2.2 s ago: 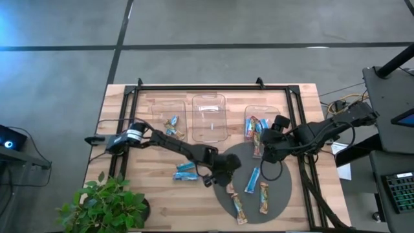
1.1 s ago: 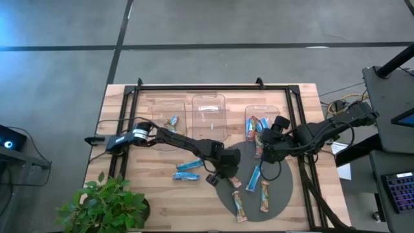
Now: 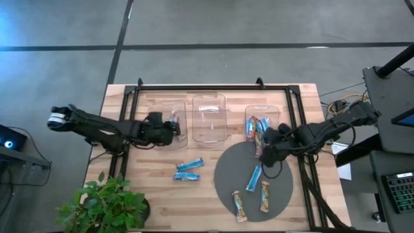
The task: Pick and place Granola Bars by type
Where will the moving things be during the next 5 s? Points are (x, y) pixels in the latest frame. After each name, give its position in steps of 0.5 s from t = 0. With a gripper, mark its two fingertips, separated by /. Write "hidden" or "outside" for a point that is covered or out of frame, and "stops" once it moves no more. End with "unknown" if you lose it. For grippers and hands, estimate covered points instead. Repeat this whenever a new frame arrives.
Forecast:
brown and light blue granola bar: (265, 197) (265, 197) (265, 197) (264, 196) (263, 195) (262, 190) (253, 179) (212, 145) (177, 131) (167, 135) (165, 138)
robot's left gripper: (173, 122)/(175, 122) (178, 127)/(183, 129) (186, 155)/(190, 160) (195, 173)/(198, 178) (195, 174)/(198, 179) (195, 174)/(198, 179) (187, 161)/(191, 165) (161, 133)/(167, 135) (151, 122)/(156, 124) (143, 122)/(149, 124) (154, 134)/(158, 139)
robot's right gripper: (262, 149)/(267, 141) (258, 179)/(260, 169) (268, 193)/(275, 187) (262, 201)/(270, 196) (259, 196)/(268, 193) (263, 194)/(267, 192) (254, 183)/(258, 181) (210, 144)/(212, 143) (175, 132)/(177, 131) (170, 125)/(174, 120) (202, 137)/(209, 128)

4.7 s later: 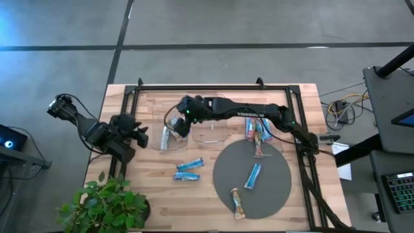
brown and blue granola bar: (237, 203) (237, 203) (237, 203) (234, 196) (225, 179) (215, 162) (179, 132) (176, 124) stops
robot's left gripper: (142, 124)/(148, 128) (157, 137)/(160, 143) (157, 136)/(159, 143) (156, 137)/(159, 144) (156, 137)/(158, 143) (147, 129)/(150, 135) (140, 120)/(144, 125) stops
robot's right gripper: (177, 122)/(183, 115) (216, 159)/(225, 153) (227, 200)/(238, 195) (232, 199)/(243, 195) (235, 198)/(238, 196) (209, 156)/(212, 155) (172, 119)/(175, 119) (177, 121)/(184, 115) (212, 147)/(222, 139) (240, 189)/(252, 187) (249, 183)/(260, 186)

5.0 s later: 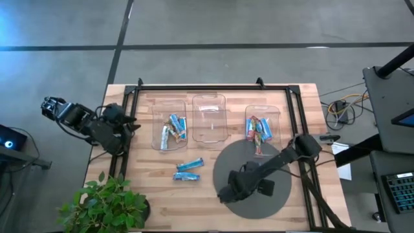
robot's left gripper: (140, 122)/(143, 127) (140, 123)/(144, 129) (140, 123)/(144, 128) (141, 121)/(144, 126) (141, 122)/(145, 127) (154, 138)/(155, 145) stops
robot's right gripper: (249, 183)/(260, 186) (249, 177)/(258, 180) (253, 176)/(256, 177) (222, 149)/(225, 149) (210, 115)/(218, 114) (199, 169)/(203, 159) (192, 167)/(192, 158) (193, 169)/(193, 159) (192, 169)/(191, 160) (193, 168)/(193, 159) (197, 171)/(197, 167)

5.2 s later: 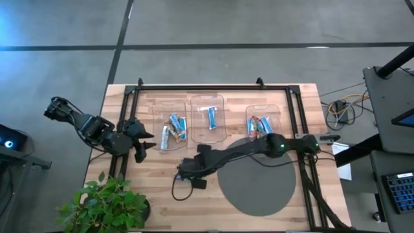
blue and purple granola bar: (191, 162) (199, 135) (210, 130) stops
blue granola bar: (186, 176) (186, 176) (186, 176) (186, 176) (186, 176) (188, 170) (195, 144) (203, 133) stops
robot's left gripper: (154, 137)/(155, 143) (154, 135)/(156, 142) (153, 135)/(156, 141) (153, 136)/(155, 143) (153, 136)/(155, 143) (153, 136)/(155, 142) (153, 134)/(155, 140) (153, 132)/(155, 139) (154, 135)/(156, 142) (145, 128)/(144, 134) (143, 135)/(139, 141)
robot's right gripper: (198, 168)/(199, 165) (206, 126)/(209, 125) (198, 150)/(202, 139) (184, 186)/(183, 174) (185, 183)/(186, 172) (195, 177)/(195, 174) (209, 131)/(210, 130) (206, 122)/(214, 118) (225, 119)/(234, 112) (219, 132)/(223, 128) (228, 147)/(226, 144)

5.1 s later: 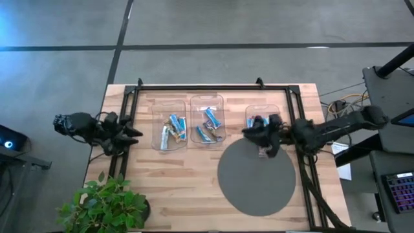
robot's left gripper: (140, 133)/(135, 139) (130, 122)/(128, 129) (147, 127)/(145, 134) (157, 134)/(156, 141) (151, 115)/(153, 117) (145, 105)/(149, 106) (143, 104)/(147, 104) (154, 111)/(156, 114) (161, 124)/(162, 130) (162, 129)/(162, 135) (162, 129)/(162, 136)
robot's right gripper: (239, 139)/(237, 136) (267, 131)/(266, 127) (274, 126)/(273, 121) (274, 133)/(272, 129) (272, 134)/(271, 130) (267, 136)/(266, 132) (262, 138)/(261, 135) stops

